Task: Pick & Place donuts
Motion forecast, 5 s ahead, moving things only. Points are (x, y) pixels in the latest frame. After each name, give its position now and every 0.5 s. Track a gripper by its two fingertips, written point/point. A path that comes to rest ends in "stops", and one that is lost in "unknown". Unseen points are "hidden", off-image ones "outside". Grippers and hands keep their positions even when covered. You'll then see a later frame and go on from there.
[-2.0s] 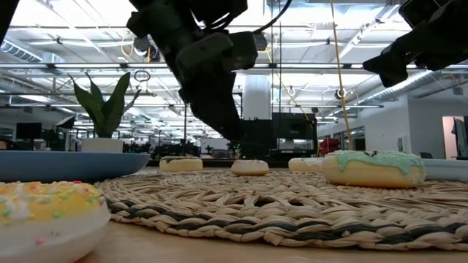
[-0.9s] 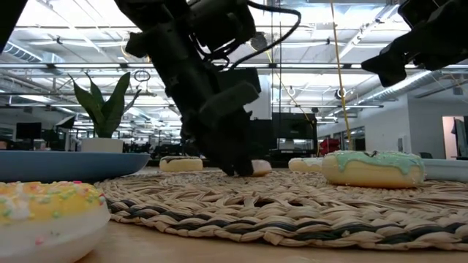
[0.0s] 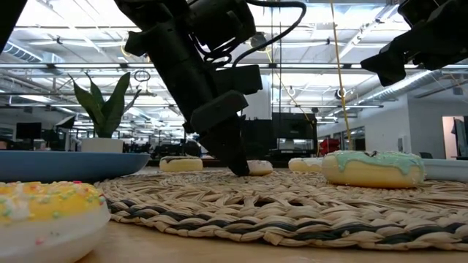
white donut with pink sprinkles: (254, 168) (255, 168) (263, 161) (275, 104) (295, 122) (247, 154) (228, 167) (228, 167) (238, 167) (247, 167) (258, 167)
robot's left gripper: (241, 170)/(249, 176) (243, 171)/(247, 174) (252, 162)/(255, 164) (265, 104)/(268, 104) (279, 90)/(282, 88) (271, 102)/(274, 100) (223, 137)/(224, 139) (221, 154)/(221, 154) (226, 173)/(226, 177) (233, 167)/(234, 171) (250, 159)/(249, 164)
robot's right gripper: (389, 44)/(363, 63) (389, 44)/(363, 63) (389, 45)/(363, 63) (359, 65)/(345, 76) (333, 80)/(322, 89) (325, 89)/(315, 97) (325, 89)/(315, 98) (327, 87)/(316, 96) stops

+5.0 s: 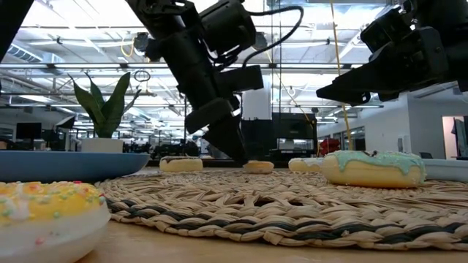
white donut with pink sprinkles: (258, 167) (258, 167) (259, 168) (259, 159) (252, 125) (218, 135) (227, 169) (234, 155) (251, 131) (284, 79) (300, 40)
round woven placemat: (300, 203) (300, 203) (300, 206) (301, 210) (301, 215) (302, 213) (304, 205) stops
mint green frosted donut: (373, 169) (373, 169) (377, 170) (384, 170) (401, 171) (400, 171) (396, 170) stops
robot's left gripper: (250, 159)/(249, 164) (259, 153)/(260, 157) (261, 169)/(262, 174) (265, 165)/(265, 165) (262, 103)/(262, 103) (225, 129)/(225, 128) (233, 170)/(233, 169) (240, 151)/(240, 145) (240, 139)/(243, 132) (302, 56)/(302, 45) (297, 36)/(298, 24)
robot's right gripper: (328, 86)/(316, 95) (327, 86)/(316, 95) (327, 84)/(315, 94) (327, 84)/(315, 94) (325, 87)/(314, 96) (323, 78)/(313, 89) (323, 76)/(313, 87) (323, 76)/(313, 87) (323, 77)/(313, 88) (338, 66)/(318, 76) (331, 59)/(316, 41)

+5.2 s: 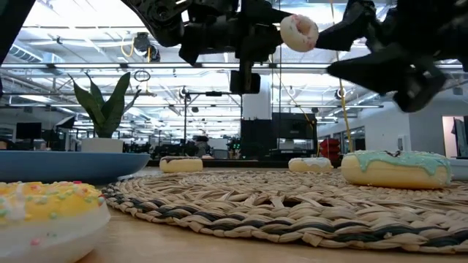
white donut with pink sprinkles: (299, 33) (300, 33) (301, 34) (301, 32) (305, 30) hidden hidden hidden (352, 57) (378, 118) (400, 132)
robot's left gripper: (301, 28)/(302, 17) (300, 32)/(301, 21) (297, 36)/(298, 25) (298, 36)/(299, 26) (299, 25)/(298, 14) (283, 16)/(281, 7) (276, 48)/(275, 41) (276, 49)/(274, 42) (274, 52)/(273, 45) (273, 54)/(272, 47) (270, 57)/(268, 50)
robot's right gripper: (321, 68)/(307, 44) (298, 55)/(294, 29) (305, 49)/(299, 25) (306, 46)/(300, 27) (306, 38)/(304, 30) (337, 28)/(338, 26) outside outside (354, 67)/(353, 68) (382, 119)/(382, 119) (404, 132)/(403, 132)

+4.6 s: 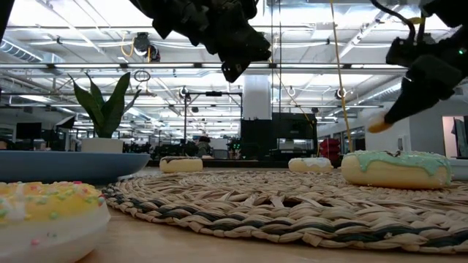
white donut with pink sprinkles: (381, 122) (405, 134) hidden hidden hidden hidden hidden hidden hidden hidden hidden
robot's left gripper: (271, 55)/(270, 48) (270, 57)/(268, 50) (270, 56)/(269, 49) (271, 56)/(269, 49) (271, 56)/(269, 49) (270, 56)/(269, 50) (229, 57)/(222, 50) (167, 26)/(156, 6) (116, 54)/outside outside outside
robot's right gripper: (385, 123)/(385, 123) (410, 135)/(410, 135) (423, 164)/(423, 165) (434, 169)/(432, 170) (445, 166)/(437, 173) (427, 150)/(423, 159) (382, 61)/(369, 77) (384, 11)/(364, 28) (384, 4)/(364, 23) outside/(363, 21) (382, 0)/(363, 22)

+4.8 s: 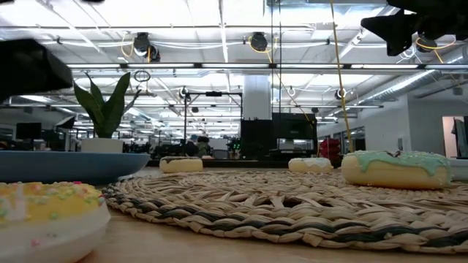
yellow frosted donut with sprinkles: (45, 223) (48, 223) (51, 223) (52, 223) (53, 224) (54, 225) (56, 224) (58, 222) (54, 221) (243, 83) (318, 77)
robot's left gripper: outside (23, 220)/outside (39, 215)/outside (45, 244)/outside (41, 262)/outside outside outside outside (12, 249)/outside (228, 107)/(228, 96) (311, 86)/(320, 82)
robot's right gripper: (383, 0)/(363, 22) (382, 1)/(362, 22) (382, 2)/(363, 23) (382, 2)/(363, 24) (382, 2)/(362, 24) (382, 2)/(363, 24) (382, 2)/(363, 24) (382, 2)/(363, 24) (383, 2)/(363, 24) (382, 7)/(362, 28) (367, 50)/(350, 63)

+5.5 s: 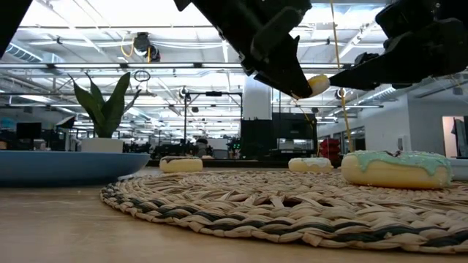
yellow frosted donut with sprinkles: (311, 87) (310, 87) (310, 88) (310, 87) (311, 87) (311, 87) (311, 86) (311, 85) (322, 84) (372, 103) (422, 133)
robot's left gripper: (304, 96)/(311, 95) (304, 97)/(310, 96) (304, 97)/(311, 96) (304, 97)/(311, 96) (304, 97)/(310, 96) (305, 95)/(312, 94) (305, 95)/(313, 94) (305, 95)/(314, 93) (296, 83)/(312, 77) (287, 63)/(298, 55) (285, 66)/(297, 58)
robot's right gripper: (342, 77)/(328, 83) (326, 80)/(315, 86) (321, 81)/(310, 87) (317, 85)/(308, 90) (316, 86)/(308, 90) (315, 86)/(309, 89) (314, 87)/(310, 89) (314, 87)/(310, 89) (317, 85)/(313, 87) (373, 91)/(369, 94) (447, 146)/(446, 147)

